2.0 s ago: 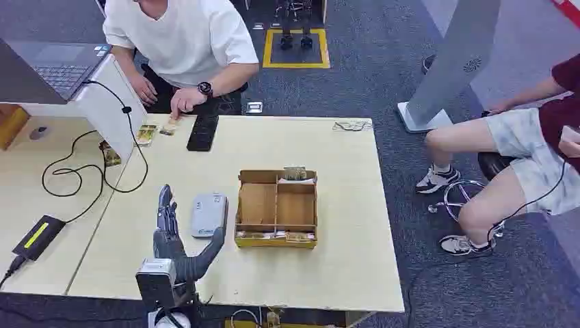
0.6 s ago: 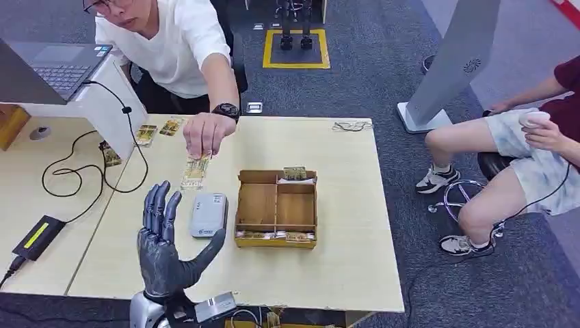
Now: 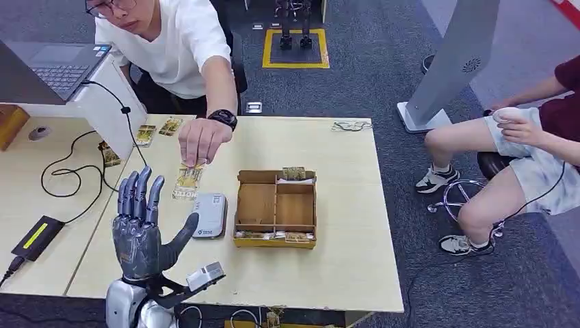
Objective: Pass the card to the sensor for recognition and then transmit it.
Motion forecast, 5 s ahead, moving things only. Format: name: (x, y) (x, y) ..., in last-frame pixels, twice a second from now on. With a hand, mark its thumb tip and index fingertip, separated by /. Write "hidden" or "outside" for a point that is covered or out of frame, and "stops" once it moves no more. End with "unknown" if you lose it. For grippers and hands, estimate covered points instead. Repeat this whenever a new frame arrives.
gold printed card: (188, 180) (191, 189) (191, 189) (190, 184) (179, 185) hidden hidden (168, 214) (177, 224) (186, 229) (204, 236)
white handheld controller: (512, 120) (507, 114) (501, 117) (495, 124) (487, 137) (483, 155) (492, 172) (498, 176) (498, 172) (504, 161) (507, 151)
left robot hand: (196, 214)/(161, 177) (194, 211)/(178, 168) (192, 204)/(187, 171) (190, 192)/(190, 182) (183, 189)/(184, 182) (178, 191)/(178, 184) (172, 201)/(170, 194) (172, 215)/(171, 209) (181, 224)/(179, 218) (190, 229)/(189, 223) (208, 236)/(205, 228)
white-shirted person's right hand (as seen, with watch): (184, 157)/(190, 166) (188, 165)/(195, 174) (202, 164)/(209, 170) (222, 157)/(229, 158) (238, 161)/(245, 163) (241, 163)/(248, 166) (241, 163)/(248, 166) (233, 167)/(240, 172) (210, 181)/(216, 190) (200, 185)/(205, 198) (198, 184)/(204, 196)
operator's left hand: (505, 116)/(498, 125) (502, 112)/(495, 121) (497, 115)/(491, 123) (492, 123)/(487, 131) (486, 134)/(479, 142) (485, 152)/(478, 160) (494, 167)/(488, 176) (501, 172)/(495, 181) (502, 167)/(495, 177) (506, 157)/(498, 165) (507, 148)/(499, 156)

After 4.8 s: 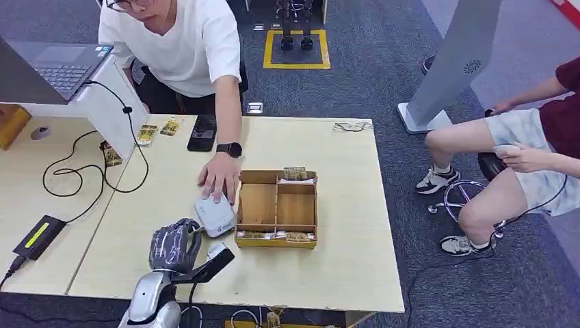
gold printed card: (194, 232) (220, 241) (221, 240) (221, 239) (223, 215) (228, 187) (231, 188) (235, 200) (237, 200) (240, 201) (246, 201)
white card reader: (216, 214) (214, 209) (207, 214) (200, 218) (202, 218) (212, 215) (221, 211) (222, 210) (223, 211) (225, 211) (229, 211)
white handheld controller: (509, 152) (505, 149) (492, 137) (479, 126) (475, 116) (469, 116) (462, 127) (461, 135) (463, 141) (465, 147) (466, 152)
left robot hand: (198, 232)/(197, 225) (221, 241)/(218, 232) (222, 240)/(220, 231) (223, 239)/(221, 230) (223, 216)/(221, 208) (227, 190)/(225, 183) (233, 191)/(231, 184) (240, 202)/(238, 195) (242, 202)/(240, 194) (245, 202)/(243, 194) (250, 202)/(249, 194)
white-shirted person's right hand (as seen, with watch): (198, 185)/(204, 198) (198, 182)/(203, 193) (198, 184)/(201, 196) (197, 185)/(199, 199) (198, 184)/(201, 198) (202, 180)/(208, 195) (206, 182)/(214, 193) (208, 187)/(217, 195) (209, 187)/(218, 195) (211, 186)/(220, 195) (215, 186)/(224, 195)
operator's left hand: (508, 150)/(500, 157) (505, 145)/(498, 155) (491, 134)/(483, 142) (477, 123)/(469, 129) (473, 113)/(465, 120) (468, 113)/(459, 120) (461, 123)/(453, 131) (461, 131)/(453, 138) (462, 136)/(453, 143) (464, 142)/(455, 150) (466, 147)/(457, 154)

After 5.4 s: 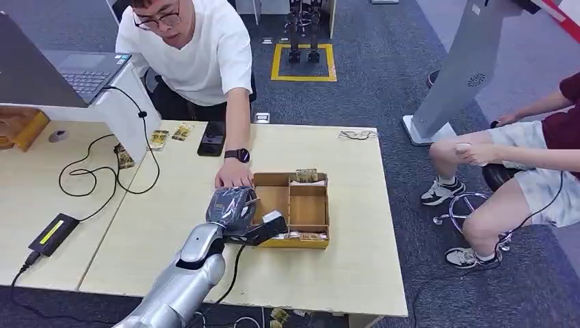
gold printed card: (249, 201) (246, 199) (242, 196) (239, 194) (238, 195) (228, 199) (211, 204) (204, 208) (206, 212) (210, 211) (212, 201)
white card reader: (231, 212) (230, 212) (230, 213) (230, 213) (231, 214) (229, 215) (226, 216) (218, 217) (215, 217) stops
white handheld controller: (468, 150) (471, 138) (475, 126) (476, 120) (466, 134) (462, 147) (462, 159) (464, 165) (463, 165) (469, 145) (477, 113)
left robot hand: (254, 202)/(252, 194) (249, 200)/(246, 192) (243, 198)/(240, 190) (239, 197)/(235, 189) (237, 198)/(234, 190) (226, 201)/(224, 193) (211, 205)/(209, 198) (208, 210)/(206, 202) (209, 212)/(208, 204) (212, 211)/(210, 204) (213, 203)/(212, 195)
white-shirted person's right hand (as seen, with watch): (217, 187)/(226, 196) (215, 186)/(224, 195) (213, 185)/(222, 195) (211, 185)/(220, 195) (212, 186)/(222, 195) (211, 187)/(220, 197) (208, 188)/(216, 199) (206, 184)/(208, 198) (206, 181)/(207, 197) (206, 180)/(206, 196) (209, 176)/(208, 191)
operator's left hand: (468, 146)/(459, 153) (471, 134)/(462, 142) (475, 122)/(466, 130) (476, 115)/(468, 124) (466, 129)/(459, 137) (463, 142)/(455, 149) (464, 153)/(456, 161) (467, 159)/(458, 169) (466, 159)/(457, 169) (471, 140)/(462, 150) (478, 109)/(469, 118)

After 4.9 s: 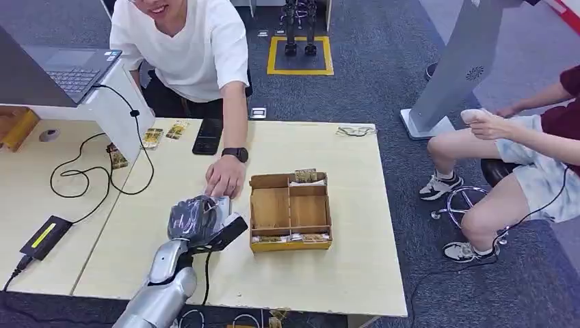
gold printed card: (213, 207) (208, 176) (213, 149) (194, 129) (160, 130) (149, 136) stops
divided cardboard box: (290, 212) (290, 212) (290, 212) (289, 211) (289, 211) (289, 211) (289, 211) (282, 211) (272, 211) stops
white handheld controller: (477, 119) (476, 91) (477, 72) (497, 77) (532, 88) (550, 98) (555, 105) (558, 107) (556, 111) stops
left robot hand: (214, 209)/(213, 202) (210, 177)/(208, 169) (216, 150)/(213, 141) (228, 152)/(222, 118) (232, 161)/(211, 112) (229, 170)/(194, 122) (225, 176)/(184, 133) (215, 177)/(181, 140) (203, 180)/(178, 146) (202, 185)/(179, 150) (210, 188)/(182, 157)
white-shirted person's right hand (as seen, with watch): (208, 179)/(207, 196) (213, 162)/(213, 172) (223, 144)/(224, 150) (200, 120)/(202, 128) (164, 118)/(163, 126) (174, 134)/(173, 141) (217, 156)/(218, 163) (243, 172)/(246, 178) (231, 167)/(236, 169) (227, 162)/(235, 165) (226, 157)/(232, 160)
operator's left hand: (478, 115)/(469, 124) (477, 86)/(467, 95) (478, 66)/(466, 75) (504, 68)/(483, 79) (542, 79)/(516, 90) (561, 88)/(535, 101) (565, 93)/(543, 107) (566, 95)/(549, 110) (563, 99)/(546, 114) (560, 102)/(539, 117) (562, 104)/(543, 118)

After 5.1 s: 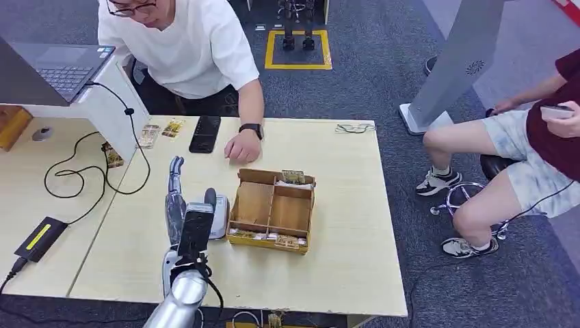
white handheld controller: (558, 114) (563, 115) (563, 126) (560, 129) (556, 124) (540, 112) (517, 113) (505, 117) (497, 121) (498, 117) (505, 112)
left robot hand: (211, 188)/(182, 159) (227, 199)/(182, 164) (233, 212)/(191, 172) (241, 234)/(205, 190) (243, 239)/(208, 194) (263, 249)/(242, 199) (285, 263)/(283, 214) (288, 262)/(289, 213) (286, 258)/(286, 207) (285, 256)/(283, 205) (283, 248)/(277, 195)
operator's left hand: (563, 104)/(544, 119) (568, 104)/(548, 119) (567, 117)/(549, 129) (564, 119)/(546, 132) (560, 116)/(543, 127) (539, 108)/(527, 116) (513, 109)/(504, 116) (502, 113)/(494, 120) (495, 117)/(488, 125) (497, 112)/(488, 120) (503, 109)/(495, 116)

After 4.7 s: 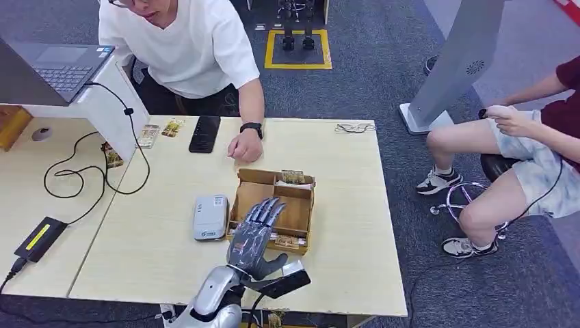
white handheld controller: (500, 115) (507, 111) (496, 120) (493, 122) (491, 125) (490, 125) (500, 103) (508, 100) (515, 96) (525, 95) (539, 101)
left robot hand: (285, 256)/(284, 204) (281, 243)/(273, 188) (276, 232)/(269, 182) (274, 236)/(270, 190) (268, 236)/(270, 203) (261, 232)/(265, 223) (261, 233)/(265, 224) (261, 217)/(259, 198) (260, 202)/(254, 171) (261, 194)/(250, 153) (265, 210)/(254, 163)
operator's left hand: (498, 111)/(490, 117) (506, 108)/(498, 116) (495, 116)/(487, 123) (492, 119)/(484, 126) (490, 121)/(482, 130) (489, 121)/(481, 130) (498, 101)/(489, 109) (505, 98)/(496, 105) (513, 94)/(503, 102) (523, 92)/(512, 100) (537, 98)/(527, 105)

